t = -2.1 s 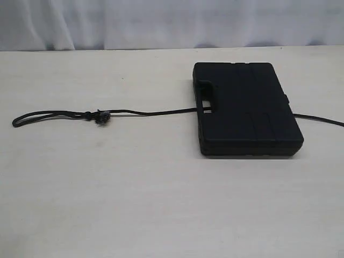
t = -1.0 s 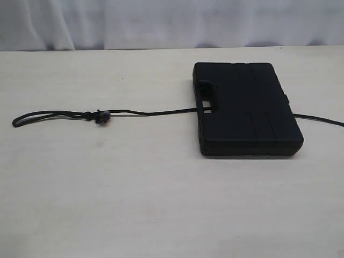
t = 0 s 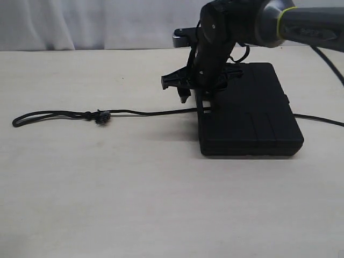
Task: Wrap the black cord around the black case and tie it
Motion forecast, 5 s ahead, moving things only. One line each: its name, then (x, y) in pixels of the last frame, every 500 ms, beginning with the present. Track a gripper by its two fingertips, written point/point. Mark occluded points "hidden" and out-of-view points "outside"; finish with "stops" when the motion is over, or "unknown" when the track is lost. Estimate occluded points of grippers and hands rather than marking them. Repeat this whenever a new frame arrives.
black plastic case: (246, 109) (246, 109) (248, 109) (249, 109) (249, 101) (243, 96) (233, 96) (239, 94) (247, 93) (251, 93) (252, 93)
robot's right gripper: (182, 99)/(206, 96) (187, 104)/(211, 100) (186, 112)/(209, 107) (195, 111)/(204, 109) (203, 102)/(211, 100) (210, 57)/(222, 56) (213, 56)/(224, 59) (227, 56)/(239, 59) (247, 58)/(259, 58) (249, 58)/(261, 58) (251, 60)/(263, 59)

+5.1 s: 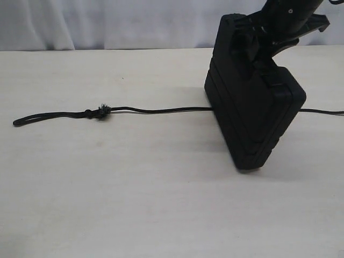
robot's left gripper: outside outside outside outside outside outside outside (62, 110)/(75, 117) (68, 112)/(74, 124) (70, 108)/(72, 122) (71, 124)/(71, 126)

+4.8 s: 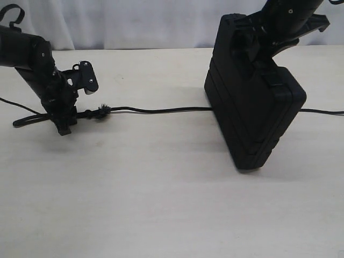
black cord with knotted loop: (157, 111) (157, 113) (167, 116) (167, 116) (167, 116) (167, 116) (182, 112) (182, 112) (182, 112) (182, 112) (185, 112)
robot's left gripper: (70, 112)/(72, 125) (80, 141)/(81, 141) (116, 149)/(129, 149) (96, 116)/(114, 120) (114, 129)/(133, 134) (122, 136)/(128, 137) (141, 125)/(153, 121) (131, 110)/(146, 121) (157, 114)/(143, 134) (154, 115)/(137, 132) (145, 128)/(141, 132)

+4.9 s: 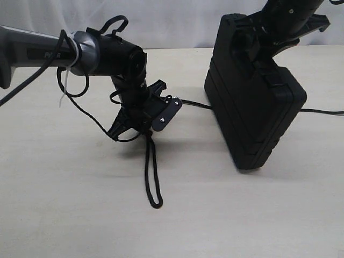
black cord with knotted loop: (183, 112) (198, 111) (207, 103) (209, 92) (213, 87) (217, 84) (236, 85) (238, 87) (241, 88) (241, 88) (238, 86)
robot's left gripper: (148, 125)/(141, 132) (142, 132)/(142, 134) (144, 101)/(144, 102) (159, 86)/(160, 87) (163, 64)/(164, 65) (177, 63)/(178, 64) (210, 58)/(210, 59) (212, 64)/(213, 66) (226, 61)/(227, 62) (230, 62)/(231, 64) (214, 54)/(215, 56)

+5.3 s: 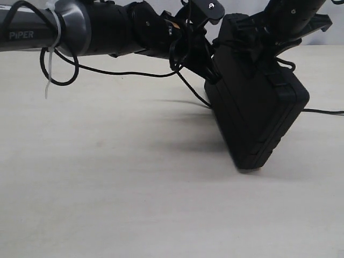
black plastic case: (254, 93) (246, 90) (245, 93) (245, 94) (245, 94) (245, 94) (245, 94) (246, 95) (246, 95) (246, 95) (242, 95)
robot's left gripper: (214, 52)/(215, 53) (213, 54)/(214, 56) (214, 51)/(214, 52) (220, 56)/(221, 57) (202, 64)/(215, 86) (188, 66)/(197, 84) (209, 73)/(209, 74) (224, 77)/(224, 78) (201, 75)/(202, 77) (223, 72)/(224, 73) (172, 43)/(184, 60)
robot's right gripper: (253, 60)/(266, 59) (238, 55)/(250, 56) (237, 60)/(248, 60) stops

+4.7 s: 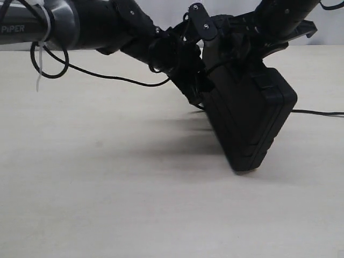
black plastic case: (246, 95) (240, 95) (225, 110) (215, 129) (213, 133) (208, 133) (197, 133) stops
black cord with knotted loop: (235, 91) (235, 89) (226, 104) (224, 119) (223, 123) (219, 123) (210, 125) (210, 124) (214, 116) (216, 109) (216, 109)
robot's left gripper: (203, 70)/(211, 90) (164, 52)/(168, 57) (136, 58)/(136, 58) (139, 79)/(139, 79) (142, 101)/(142, 101) (143, 101)/(143, 101) (170, 116)/(168, 120) (209, 120)/(199, 145) (201, 110)/(201, 112) (200, 106)/(200, 107) (200, 105)/(200, 106)
robot's right gripper: (237, 63)/(249, 62) (224, 65)/(236, 65) (167, 104)/(176, 103) (162, 123)/(181, 121) (274, 104)/(286, 103) (260, 145)/(262, 145) (278, 122)/(280, 122) (296, 125)/(299, 125) (299, 117)/(303, 118) (306, 98)/(322, 109) (294, 101)/(309, 111)

